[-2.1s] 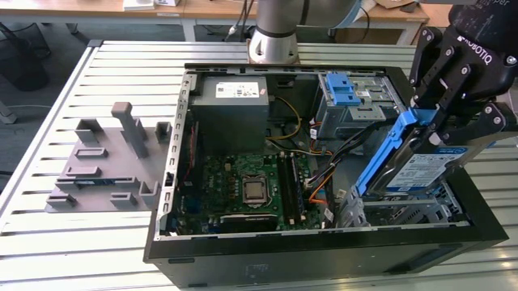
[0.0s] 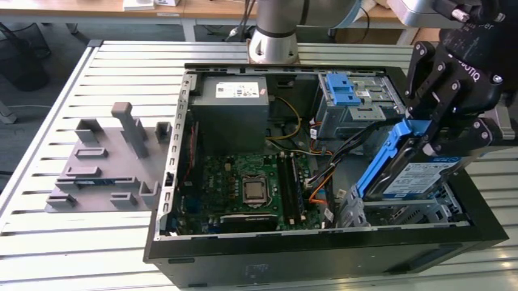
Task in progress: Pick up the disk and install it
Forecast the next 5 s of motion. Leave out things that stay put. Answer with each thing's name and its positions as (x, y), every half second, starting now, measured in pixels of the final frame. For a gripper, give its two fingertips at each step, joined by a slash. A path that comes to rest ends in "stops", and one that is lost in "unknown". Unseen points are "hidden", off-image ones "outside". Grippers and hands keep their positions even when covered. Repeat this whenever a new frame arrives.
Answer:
hard disk in blue caddy: (415, 164) (414, 166) (413, 168) (411, 171) (410, 173) (410, 174) (409, 175) (407, 176) (406, 178) (405, 180) (404, 181)
gripper: (406, 138)/(416, 157) (405, 141)/(414, 160) (403, 144)/(412, 162) (401, 147)/(409, 166) (399, 150)/(407, 168) (398, 151)/(407, 169) (398, 152)/(406, 170) (396, 154)/(404, 172) (394, 156)/(402, 174) (393, 158)/(401, 176) (391, 160)/(399, 178)

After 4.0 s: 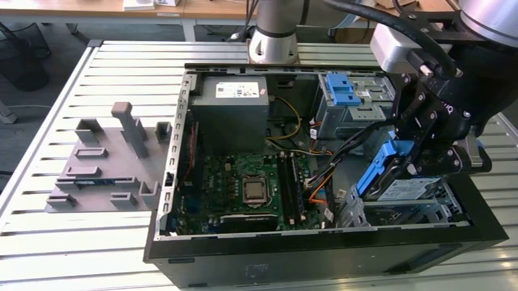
hard disk in blue caddy: (406, 178) (405, 180) (404, 181) (402, 183) (401, 185) (400, 187) (399, 188) (398, 190) (396, 191) stops
gripper: (394, 156)/(402, 174) (393, 158)/(401, 176) (391, 160)/(399, 178) (390, 163)/(397, 180) (388, 165)/(396, 182) (387, 167)/(394, 184) (386, 168)/(392, 186) (384, 170)/(391, 188) (383, 172)/(390, 189) stops

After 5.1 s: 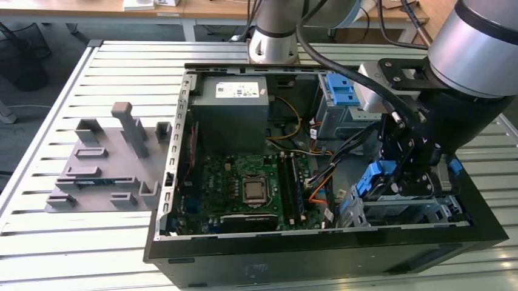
hard disk in blue caddy: (395, 193) (390, 199) (382, 209) stops
gripper: (382, 174)/(388, 191) (382, 174)/(388, 191) (381, 172)/(389, 193) (382, 175)/(387, 190) (384, 182)/(385, 183) (384, 182)/(385, 183) (384, 182)/(385, 183) (384, 182)/(385, 183) (389, 182)/(389, 183) (397, 182)/(398, 182) (398, 182)/(398, 182)

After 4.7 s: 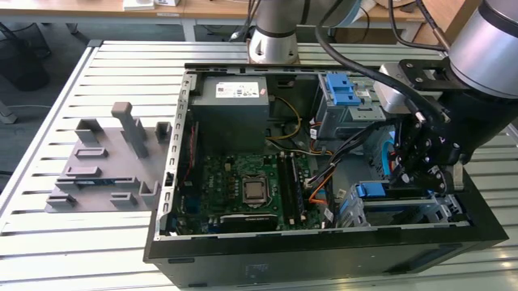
gripper: (398, 182)/(398, 182) (399, 181)/(399, 181) (403, 180)/(403, 180) (409, 179)/(409, 179) (410, 178)/(411, 178) (411, 176)/(411, 176) (412, 173)/(412, 174) (414, 170)/(414, 171) (415, 168)/(416, 169) (416, 166)/(416, 166) (415, 162)/(415, 162)

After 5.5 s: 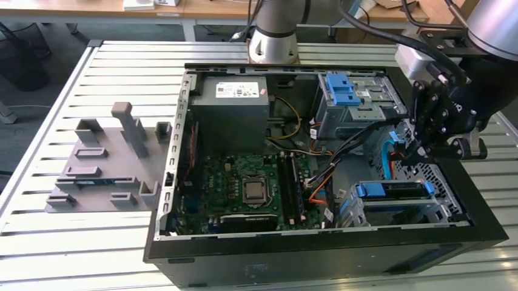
gripper: (413, 157)/(413, 157) (412, 156)/(413, 157) (412, 156)/(414, 159) (410, 154)/(414, 162) (409, 155)/(413, 164) (408, 156)/(412, 165) (408, 157)/(412, 165) (410, 159)/(412, 163) (411, 161)/(413, 165) (414, 167)/(416, 170) (416, 170)/(418, 174)

